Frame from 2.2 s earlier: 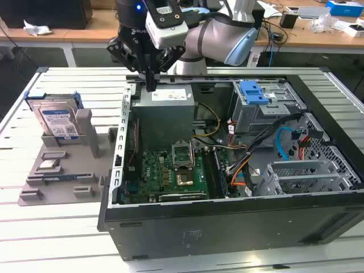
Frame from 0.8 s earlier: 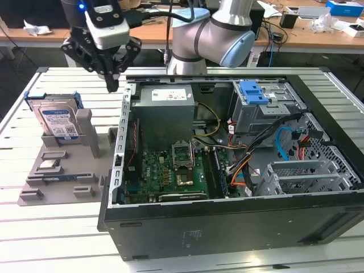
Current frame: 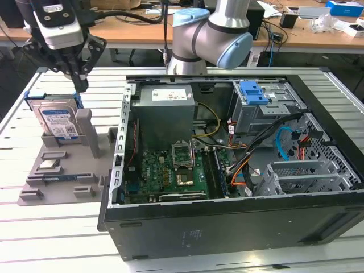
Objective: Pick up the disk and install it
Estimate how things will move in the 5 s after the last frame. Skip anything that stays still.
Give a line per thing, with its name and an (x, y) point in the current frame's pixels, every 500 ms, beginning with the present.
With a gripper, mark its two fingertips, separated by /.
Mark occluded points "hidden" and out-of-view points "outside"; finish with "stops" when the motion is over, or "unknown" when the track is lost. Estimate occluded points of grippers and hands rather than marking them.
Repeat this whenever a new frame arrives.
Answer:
black robot gripper: (79, 93)/(84, 92) (71, 93)/(76, 92) (63, 93)/(68, 92) (53, 93)/(59, 92) (44, 93)/(49, 92) (37, 93)/(43, 92) (29, 93)/(35, 92) (21, 94)/(27, 92) (14, 93)/(19, 92) (12, 92)/(17, 91) (11, 90)/(16, 89)

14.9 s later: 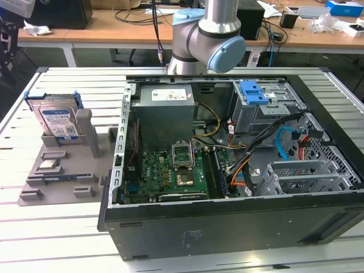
black robot gripper: (11, 87)/(13, 85) (11, 87)/(13, 85) (10, 87)/(12, 85) (10, 87)/(12, 84) (9, 87)/(12, 84) (9, 87)/(11, 84) (8, 89)/(12, 82) (7, 91)/(14, 80) (5, 93)/(15, 77) (4, 95)/(16, 74) (3, 96)/(16, 73)

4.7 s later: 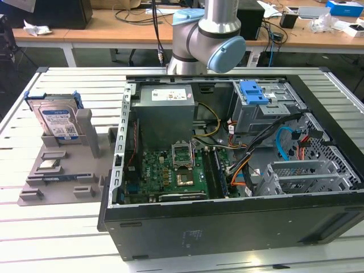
black robot gripper: (3, 96)/(16, 73) (3, 96)/(16, 73) (7, 93)/(20, 71) (12, 91)/(25, 69) (18, 89)/(30, 68) (22, 92)/(33, 71) (25, 94)/(36, 75) (28, 97)/(38, 79) (32, 99)/(41, 82) (35, 102)/(44, 86) (38, 106)/(46, 90)

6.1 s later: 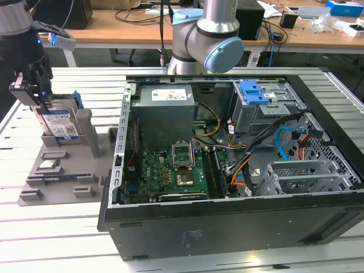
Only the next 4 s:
black robot gripper: (44, 114)/(52, 98) (45, 117)/(53, 101) (47, 117)/(53, 104) (49, 116)/(52, 108) (49, 116)/(52, 108) (49, 116)/(52, 108) (48, 115)/(51, 107) (47, 114)/(50, 106) (46, 111)/(49, 103)

